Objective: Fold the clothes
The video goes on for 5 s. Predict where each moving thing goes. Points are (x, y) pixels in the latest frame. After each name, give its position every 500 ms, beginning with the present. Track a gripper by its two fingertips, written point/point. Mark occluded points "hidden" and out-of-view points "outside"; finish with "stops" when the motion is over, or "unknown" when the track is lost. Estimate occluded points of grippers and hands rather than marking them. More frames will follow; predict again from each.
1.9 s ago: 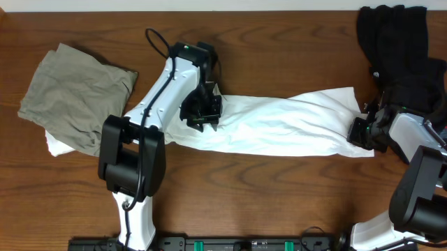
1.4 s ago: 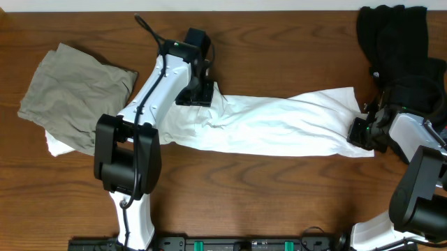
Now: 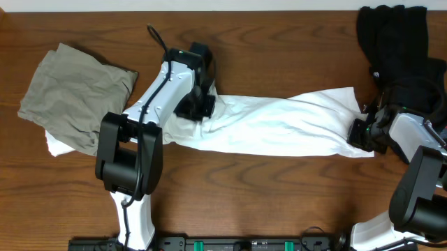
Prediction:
white garment: (253, 125) (256, 127) (264, 129) stops
robot's left gripper: (199, 125)/(199, 125) (212, 145)/(213, 145) (235, 158)/(237, 158) (214, 141)/(222, 142) (209, 123)/(222, 126) (220, 128)/(232, 133) (222, 128)/(234, 133) (217, 122)/(228, 127) (218, 127)/(229, 132) (220, 135)/(221, 136) (216, 125)/(217, 125)

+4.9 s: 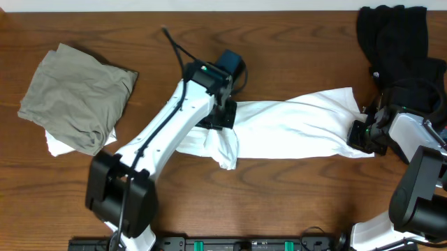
robot's left gripper: (216, 125)/(217, 125) (196, 132)/(197, 132) (187, 151)/(188, 150) (176, 157)/(197, 152) (195, 174)/(216, 172) (182, 166)/(203, 163) (173, 167)/(197, 164) (181, 163)/(203, 164) (187, 165)/(201, 166) (207, 164)/(207, 164) (214, 140)/(215, 140)

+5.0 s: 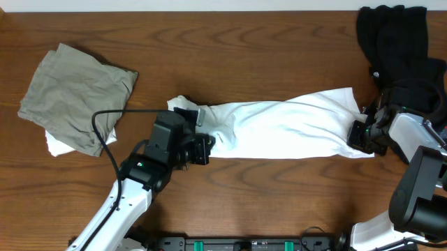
robot's left gripper: (214, 140)/(215, 140) (193, 134)/(195, 134) (209, 143)/(210, 143) (211, 133)/(212, 133) (211, 105)/(211, 104) (203, 107)/(203, 107) (194, 140)/(195, 139) (195, 141)/(196, 141) (186, 126)/(188, 124) (175, 138)/(184, 131) (155, 121)/(164, 113)

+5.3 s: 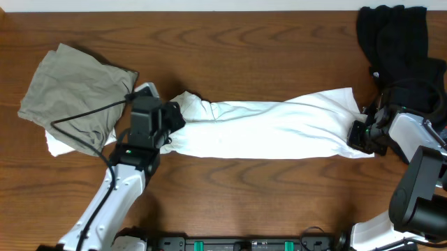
white garment: (265, 128) (264, 128) (262, 131) (257, 132) (254, 133) (253, 133) (256, 133) (270, 132) (254, 133) (245, 133) (243, 133)
robot's left gripper: (170, 108)/(177, 104) (178, 146)/(184, 143) (174, 146)/(179, 143) (162, 145)/(170, 140) (160, 146)/(174, 136) (155, 139)/(171, 129) (157, 144)/(168, 137) stops
robot's right gripper: (353, 145)/(354, 146) (353, 145)/(354, 146) (352, 146)/(358, 148) (360, 126)/(379, 135) (343, 131)/(363, 141) (329, 129)/(347, 137) (337, 136)/(337, 136) (366, 121)/(366, 121) (319, 120)/(319, 120) (282, 122)/(282, 122) (275, 123)/(275, 123)

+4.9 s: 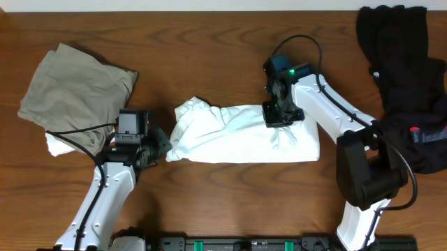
robot's right gripper: (275, 125)/(276, 125) (271, 121)/(273, 121) (253, 116)/(262, 114) (283, 122)/(294, 120) (278, 123)/(290, 123) (281, 119)/(281, 119) (269, 103)/(276, 102) (277, 105)/(283, 104) (276, 103)/(282, 102) (255, 113)/(259, 112) (250, 120)/(256, 118)

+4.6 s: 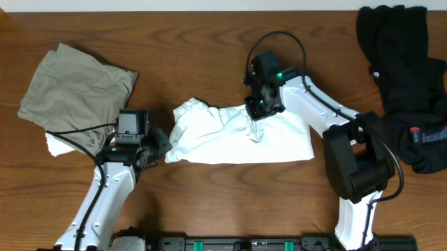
white garment: (241, 133) (241, 133) (241, 133) (241, 133) (241, 133) (241, 133) (243, 134) (227, 133) (190, 120) (188, 111) (198, 112)
robot's left gripper: (156, 145)/(167, 138) (156, 145)/(167, 138) (156, 145)/(167, 138) (156, 145)/(167, 138) (156, 143)/(167, 135) (163, 134)/(188, 125) (183, 133)/(197, 128) (178, 138)/(179, 138) (133, 109)/(133, 108) (166, 91)/(167, 91) (212, 113)/(212, 114)
robot's right gripper: (251, 115)/(255, 113) (250, 120)/(256, 118) (258, 88)/(265, 86) (269, 123)/(274, 122) (269, 112)/(276, 110) (288, 104)/(296, 102) (288, 104)/(296, 103) (292, 106)/(299, 105) (313, 106)/(319, 106) (324, 110)/(331, 110) (325, 112)/(331, 113)

